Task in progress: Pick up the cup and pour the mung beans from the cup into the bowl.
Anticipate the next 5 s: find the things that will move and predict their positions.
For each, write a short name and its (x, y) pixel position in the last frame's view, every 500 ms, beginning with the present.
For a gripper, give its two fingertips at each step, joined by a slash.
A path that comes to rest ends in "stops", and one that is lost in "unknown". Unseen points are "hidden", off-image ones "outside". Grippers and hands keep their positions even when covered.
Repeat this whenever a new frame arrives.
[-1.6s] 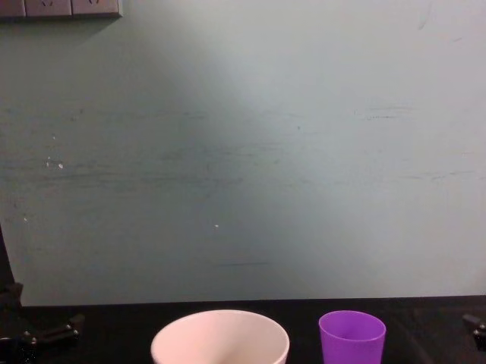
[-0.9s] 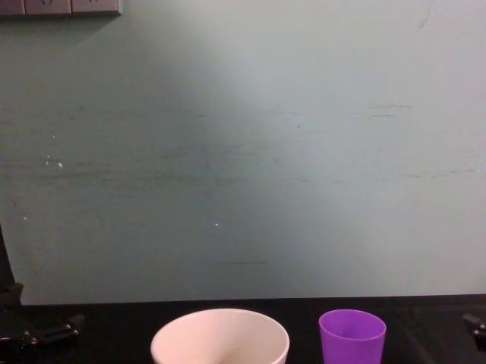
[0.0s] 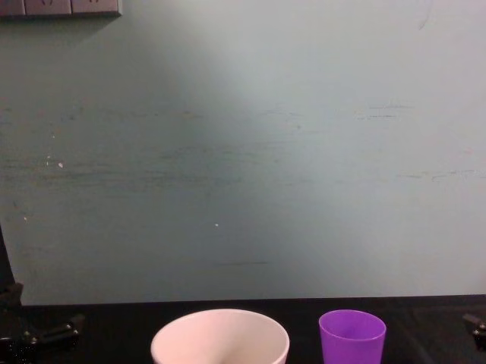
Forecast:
purple plastic cup: (352, 356) (352, 356) (350, 356) (345, 355) (340, 354) (339, 354) (340, 354) (340, 331) (351, 295) (357, 291) (357, 290)
right gripper: (466, 321)/(484, 300) (436, 344)/(475, 315) (405, 362)/(459, 328) (365, 361)/(420, 331) (330, 359)/(384, 333) (313, 356)/(364, 331) (305, 348)/(355, 328) (308, 322)/(358, 305) (317, 286)/(368, 268) (322, 282)/(375, 265) (323, 281)/(375, 265)

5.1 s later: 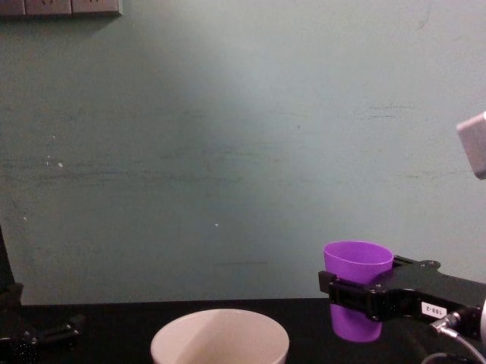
purple plastic cup: (357, 290) (357, 291) (357, 291) (357, 291) (357, 291) (357, 291) (357, 291) (357, 291) (356, 291) (343, 284) (325, 276)
right gripper: (323, 281)/(375, 265) (322, 282)/(374, 265) (322, 282)/(374, 265) (322, 282)/(374, 265) (322, 282)/(374, 265) (322, 282)/(374, 265) (322, 282)/(374, 265) (322, 282)/(374, 265) (322, 282)/(374, 265) (308, 286)/(355, 255) (290, 291)/(328, 244)

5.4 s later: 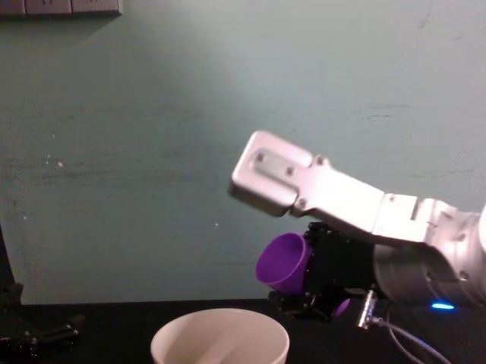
purple plastic cup: (301, 276) (286, 281) (271, 280) (263, 282) (256, 285) (252, 287) (249, 289) (247, 289) stops
right gripper: (273, 299)/(301, 242) (261, 307)/(278, 243) (250, 309)/(257, 242) (246, 313)/(244, 246) (245, 318)/(232, 254) (245, 322)/(226, 261) (245, 323)/(222, 264) (243, 324)/(219, 266) (242, 324)/(216, 267) stops

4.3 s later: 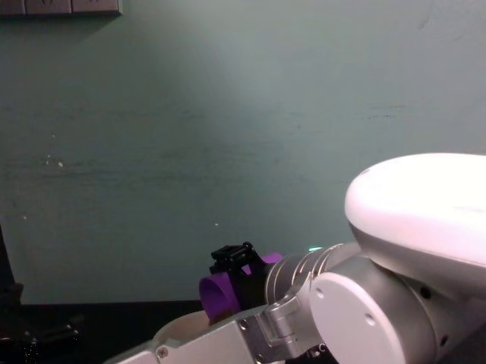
purple plastic cup: (244, 287) (244, 287) (244, 287) (244, 287) (241, 283) (238, 278) (234, 276) (235, 273) (254, 249) (302, 223) (338, 236)
right gripper: (242, 322)/(214, 266) (243, 322)/(214, 266) (244, 321)/(214, 266) (245, 320)/(214, 265) (249, 309)/(209, 265) (251, 291)/(197, 265) (246, 282)/(188, 271) (246, 280)/(190, 265) (256, 269)/(219, 227) (284, 258)/(285, 192) (307, 249)/(344, 207)

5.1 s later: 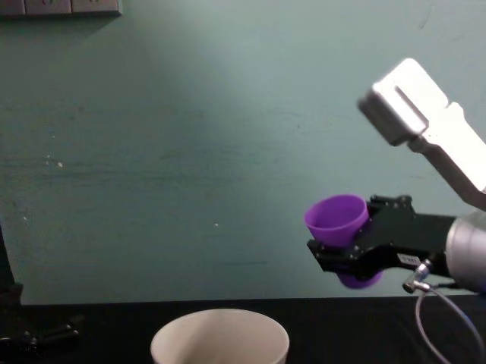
purple plastic cup: (345, 239) (344, 274) (342, 309) (341, 332) (344, 345) (347, 354) stops
right gripper: (312, 247)/(355, 210) (312, 277)/(357, 247) (312, 307)/(359, 283) (312, 329)/(360, 306) (314, 339)/(361, 314) (317, 334)/(362, 304) (320, 307)/(368, 279) (332, 273)/(382, 249) (363, 258)/(419, 239) (396, 273)/(456, 255) (408, 297)/(468, 280)

